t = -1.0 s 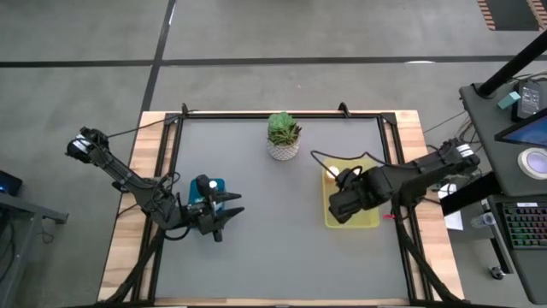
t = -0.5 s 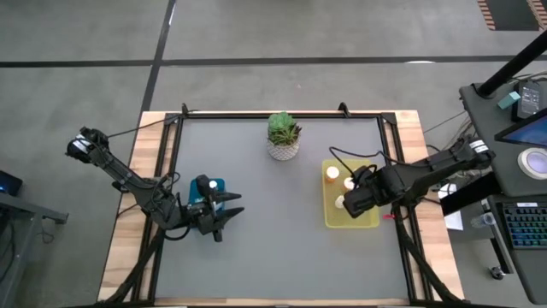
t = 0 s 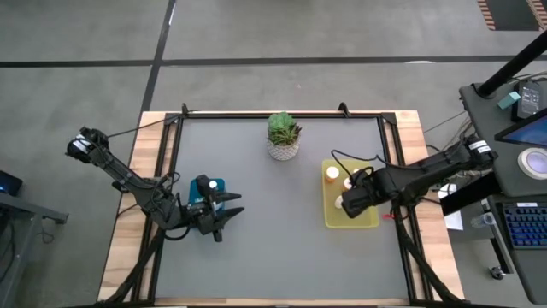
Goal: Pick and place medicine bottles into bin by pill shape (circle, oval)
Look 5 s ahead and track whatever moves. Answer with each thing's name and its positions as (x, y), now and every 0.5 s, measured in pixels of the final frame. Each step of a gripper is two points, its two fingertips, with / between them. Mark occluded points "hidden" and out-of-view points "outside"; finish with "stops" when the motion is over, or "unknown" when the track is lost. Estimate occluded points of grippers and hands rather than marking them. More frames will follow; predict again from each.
robot's left gripper: (242, 197)/(244, 207) (242, 197)/(244, 207) (242, 197)/(244, 207) (242, 197)/(244, 207) (234, 202)/(235, 213) (215, 188)/(216, 199) (204, 173)/(206, 184) (207, 177)/(209, 187) (206, 170)/(208, 176) stops
robot's right gripper: (358, 204)/(368, 197) (360, 204)/(370, 198) (357, 206)/(369, 198) (352, 202)/(366, 193) (302, 199)/(306, 183) (315, 187)/(316, 175) (341, 183)/(341, 171) (350, 178)/(351, 168) stops

